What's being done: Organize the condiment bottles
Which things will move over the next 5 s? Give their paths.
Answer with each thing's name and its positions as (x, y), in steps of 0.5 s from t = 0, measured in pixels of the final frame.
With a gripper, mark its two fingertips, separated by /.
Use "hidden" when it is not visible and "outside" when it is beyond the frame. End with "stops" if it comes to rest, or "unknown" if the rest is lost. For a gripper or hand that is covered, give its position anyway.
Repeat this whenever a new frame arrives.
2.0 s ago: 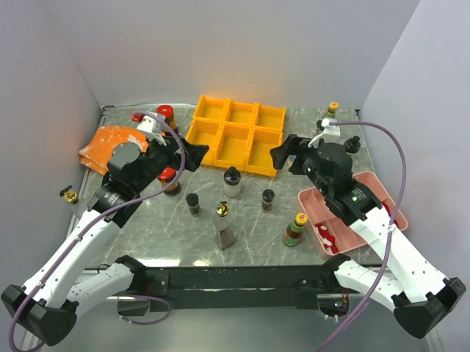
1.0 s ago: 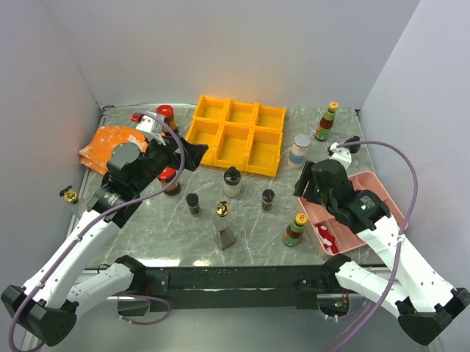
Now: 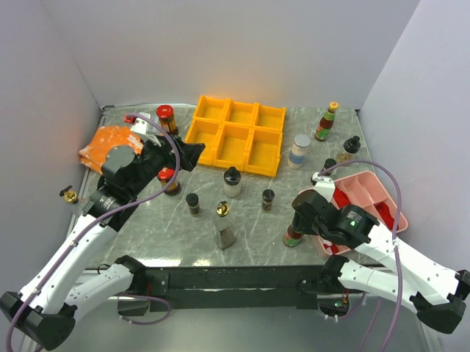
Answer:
yellow-capped sauce bottle: (295, 230) (297, 229) (297, 187) (282, 129) (273, 112) (270, 105) stops
robot's right gripper: (294, 221)/(308, 223) (298, 218)/(310, 219) (300, 170)/(313, 171) (283, 112)/(295, 112) (266, 96)/(276, 95) (271, 90)/(280, 90) (271, 96)/(280, 96) (269, 94)/(278, 94) (265, 89)/(283, 89) (276, 69)/(299, 71) (319, 88)/(338, 93)

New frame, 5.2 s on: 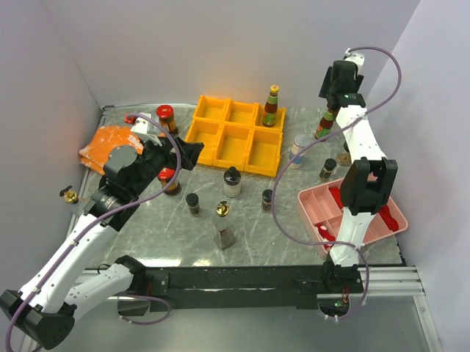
yellow-capped sauce bottle: (326, 122) (326, 122) (326, 122) (327, 125) (320, 116) (301, 106) (278, 101) (274, 103) (273, 108) (273, 112) (272, 112)
robot's right gripper: (328, 91)/(346, 96) (329, 103)/(344, 107) (326, 110)/(338, 113) (328, 110)/(338, 112) (322, 111)/(332, 112) (300, 88)/(311, 89) (277, 87)/(287, 87) (273, 86)/(283, 86) (271, 103)/(281, 103) (271, 105)/(281, 105) (270, 97)/(290, 98)

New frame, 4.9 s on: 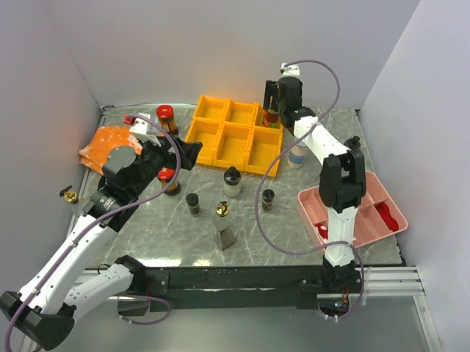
glass bottle with gold spout: (224, 227) (224, 227) (224, 227) (224, 227) (224, 227) (224, 223) (224, 193) (222, 133) (224, 98) (212, 86) (208, 85)
robot's left gripper: (177, 138)/(201, 143) (174, 141)/(199, 145) (194, 175)/(212, 192) (219, 204)/(236, 227) (222, 206)/(236, 220) (222, 207)/(230, 214) (219, 171)/(229, 176) (217, 101)/(229, 104) (228, 70)/(238, 72) (199, 60)/(208, 61) (206, 73)/(214, 74)
robot's right gripper: (268, 99)/(287, 99) (271, 114)/(294, 116) (260, 152)/(282, 151) (262, 154)/(283, 152) (264, 152)/(286, 149) (271, 150)/(294, 146) (273, 157)/(294, 155) (276, 162)/(298, 160) (275, 164)/(296, 162) (274, 163)/(295, 162) (271, 163)/(292, 162)

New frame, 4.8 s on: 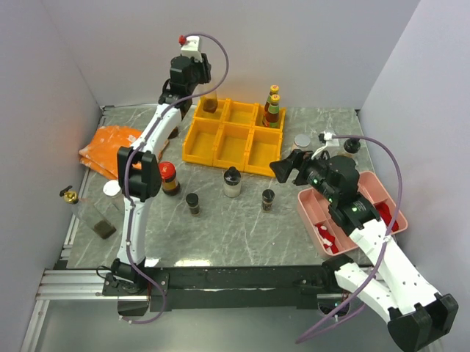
robot's left gripper: (202, 65)/(210, 66) (207, 71)/(215, 72) (203, 66)/(222, 69) (202, 68)/(222, 71) (202, 61)/(223, 64) (204, 79)/(223, 82) (199, 74)/(216, 77) (205, 78)/(221, 81) (206, 85)/(222, 88) (199, 64)/(218, 68) (181, 58)/(205, 60)
robot's right gripper: (271, 163)/(292, 162) (271, 163)/(292, 162) (272, 162)/(293, 162) (273, 162)/(294, 161) (273, 162)/(294, 161) (273, 161)/(295, 161) (272, 162)/(294, 163) (272, 162)/(294, 163) (270, 161)/(292, 161) (266, 126)/(289, 128) (236, 75)/(257, 77)

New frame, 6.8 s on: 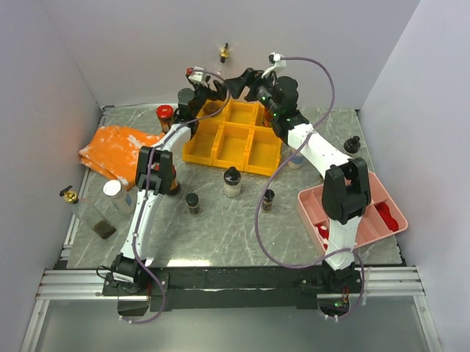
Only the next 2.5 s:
robot's left gripper: (210, 77)/(228, 83) (205, 82)/(224, 87) (207, 85)/(223, 90) (210, 86)/(221, 89) (208, 88)/(217, 90) (206, 89)/(214, 91)

